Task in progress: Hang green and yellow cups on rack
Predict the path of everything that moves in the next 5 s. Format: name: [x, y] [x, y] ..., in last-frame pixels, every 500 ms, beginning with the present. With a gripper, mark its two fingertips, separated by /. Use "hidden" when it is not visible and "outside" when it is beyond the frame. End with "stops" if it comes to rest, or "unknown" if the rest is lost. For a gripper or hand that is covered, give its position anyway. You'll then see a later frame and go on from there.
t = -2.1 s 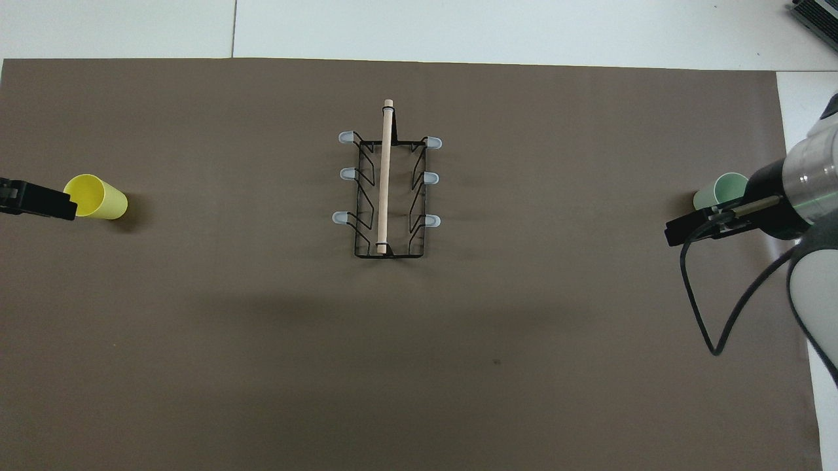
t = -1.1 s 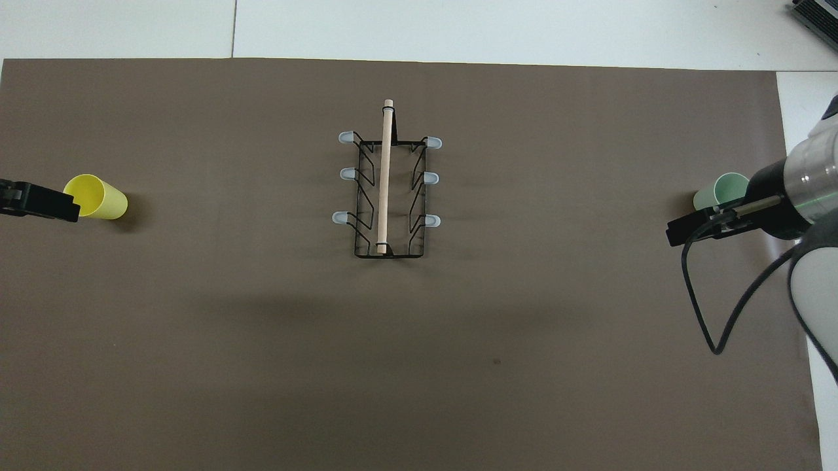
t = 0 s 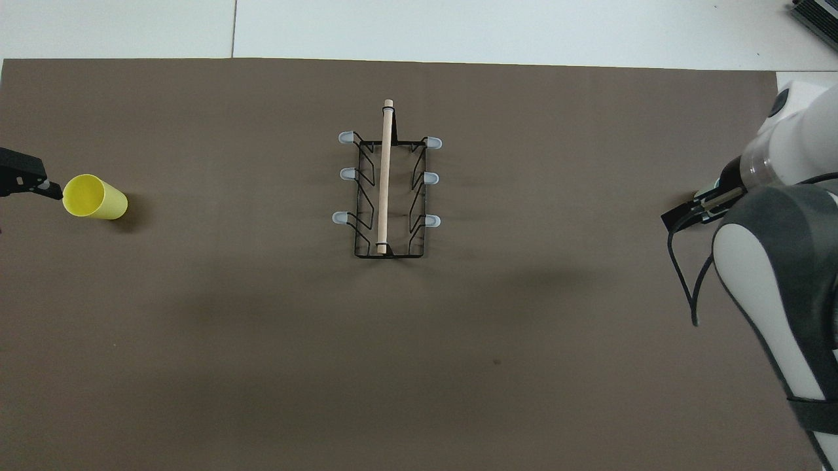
yellow cup: [96, 198] [96, 198] [96, 198] [96, 198] [96, 198] [96, 198] [96, 195] [98, 184] [99, 166] [87, 147] [49, 130]
robot's left gripper: [53, 192]/outside [34, 169]/[1, 220] [14, 146]/[3, 200] [8, 136]/[8, 186] [6, 156]/[18, 200] [48, 186]/[63, 225] [75, 185]/[96, 220] [101, 172]/[126, 204] [110, 155]/[129, 181] [94, 128]/[115, 161] [38, 106]/[64, 145]
robot's right gripper: [735, 201]/[675, 223] [738, 182]/[691, 220] [751, 175]/[721, 224] [732, 157]/[730, 210] [701, 163]/[711, 210] [709, 172]/[718, 216] [716, 178]/[725, 222] [722, 176]/[733, 217] [722, 182]/[730, 213] [709, 190]/[707, 224] [686, 209]/[673, 243]

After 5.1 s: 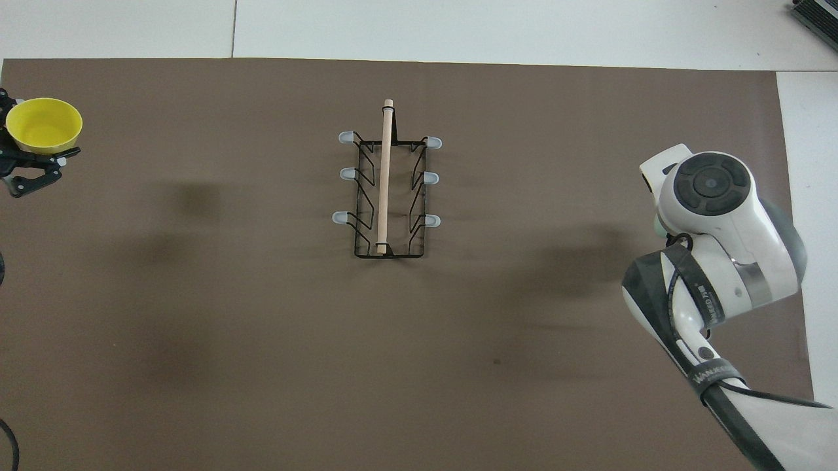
yellow cup: [43, 127] [28, 138] [82, 155] [168, 174] [193, 177] [247, 183] [300, 192] [317, 198] [335, 219] [343, 224] [344, 223]
pale green cup: hidden [650, 225] [595, 213] [565, 171] [516, 184] [454, 208] [436, 209] [432, 203] [419, 208] [414, 211] [416, 216]
robot's left gripper: [31, 106]/[57, 147] [31, 117]/[47, 166] [100, 125]/[99, 173] [176, 139]/[155, 177] [227, 149]/[201, 177] [267, 159]/[242, 181] [323, 171]/[296, 186] [338, 178]/[311, 191] [359, 199]/[331, 210] [365, 209]/[326, 225] [331, 203]/[281, 217]
robot's right gripper: [682, 210]/[668, 243] [644, 211]/[626, 243] [595, 196]/[577, 229] [565, 158]/[545, 193] [476, 172]/[451, 206] [456, 193]/[430, 224] [437, 185]/[410, 215] [434, 183]/[408, 212] [425, 188]/[399, 216] [415, 191]/[392, 219] [419, 195]/[396, 221]

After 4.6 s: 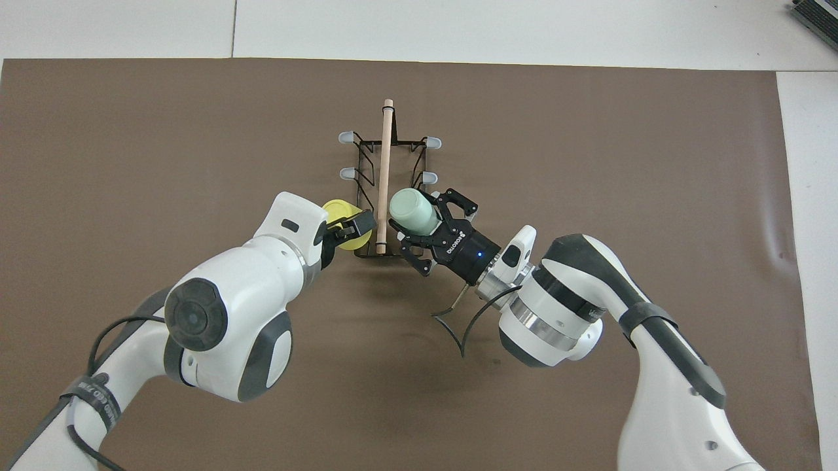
robot's left gripper: [367, 212]/[325, 229] [313, 200]/[262, 212] [214, 205]/[156, 213] [132, 214]/[72, 212] [92, 199]/[24, 193] [70, 196]/outside [75, 206]/[1, 198] [75, 207]/[2, 199] [76, 209]/[3, 201] [93, 220]/[21, 210] [92, 223]/[19, 214]
robot's right gripper: [417, 192]/[393, 219] [420, 196]/[396, 222] [423, 206]/[400, 232] [427, 213]/[397, 246] [443, 224]/[411, 256] [470, 224]/[438, 255] [490, 213]/[455, 245] [511, 171]/[480, 213] [540, 132]/[516, 180] [561, 101]/[545, 157] [589, 135]/[578, 193]

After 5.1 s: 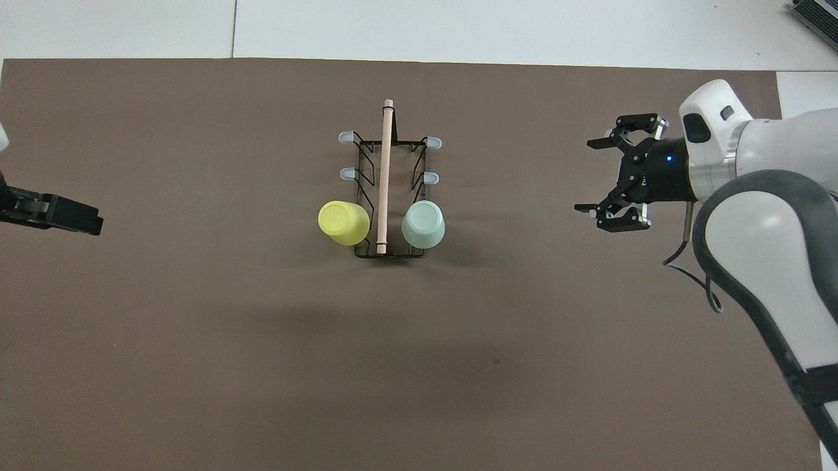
robot's right gripper: [592, 145]/[580, 202] [651, 195]/[622, 240] [713, 230]/[669, 264] [710, 232]/[656, 255] [731, 228]/[675, 249] [732, 229]/[672, 245] [737, 229]/[675, 245] [737, 231]/[674, 244] [738, 231]/[674, 243] [740, 232]/[676, 242] [740, 225]/[675, 232]

